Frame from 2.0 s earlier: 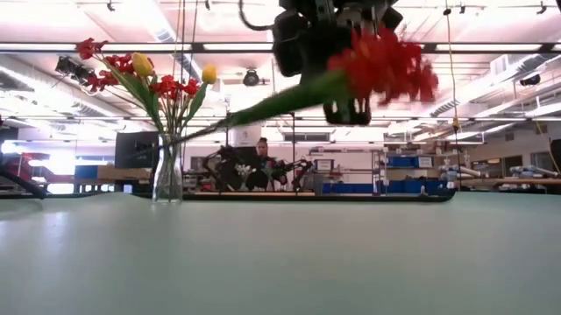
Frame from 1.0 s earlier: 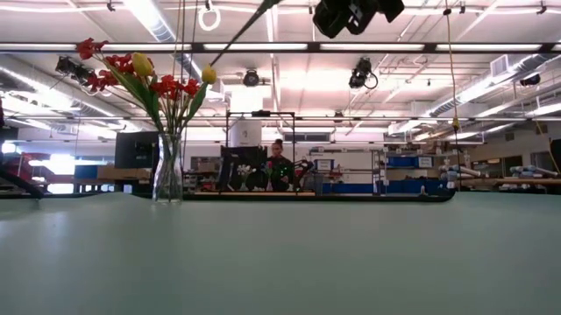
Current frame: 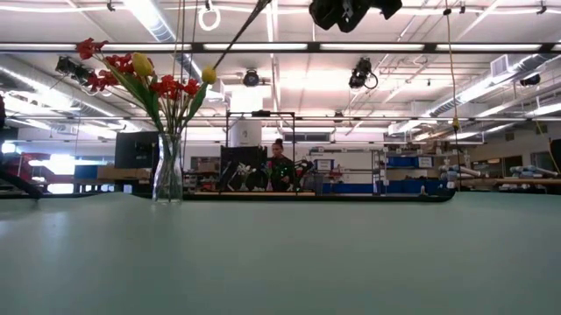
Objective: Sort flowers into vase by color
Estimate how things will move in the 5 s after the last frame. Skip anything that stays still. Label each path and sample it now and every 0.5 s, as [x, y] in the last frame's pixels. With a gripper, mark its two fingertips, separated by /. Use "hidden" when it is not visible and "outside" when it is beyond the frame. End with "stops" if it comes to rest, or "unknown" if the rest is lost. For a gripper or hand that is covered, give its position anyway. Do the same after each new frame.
red flower with long green stem: [248, 21] [229, 21] [202, 22] [165, 23] [103, 18] [25, 10] hidden hidden hidden hidden hidden
robot's left gripper: outside [257, 5]/[257, 5] outside outside outside outside outside outside outside outside outside

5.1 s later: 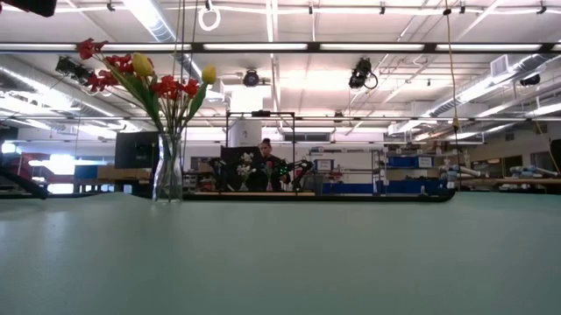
robot's right gripper: outside outside outside/[352, 3] outside/[352, 1] outside/[360, 10] [370, 9]/[378, 26] [372, 29]/[380, 42] outside outside outside outside

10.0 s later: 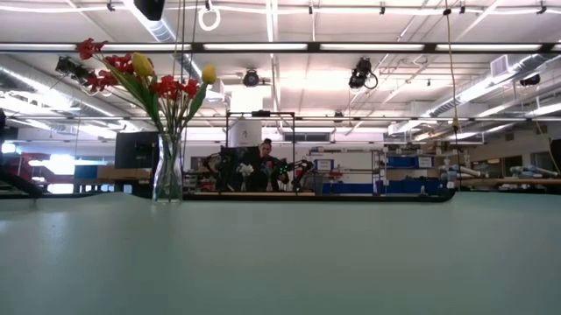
robot's left gripper: outside outside [125, 15]/[120, 10] [127, 31]/[122, 27] [127, 55]/[122, 52] [131, 63]/[126, 60] [131, 64]/[126, 61] [152, 83]/[150, 81] stops
robot's right gripper: outside outside outside outside outside outside outside outside outside outside [434, 18]/[433, 22]

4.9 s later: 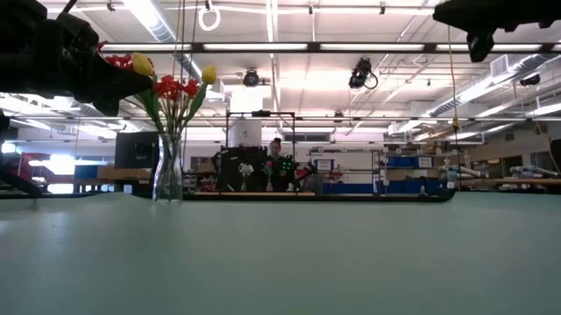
robot's right gripper: [431, 12]/[429, 18] [441, 38]/[440, 39] [448, 54]/[448, 55] [445, 74]/[445, 75] [445, 79]/[443, 82] stops

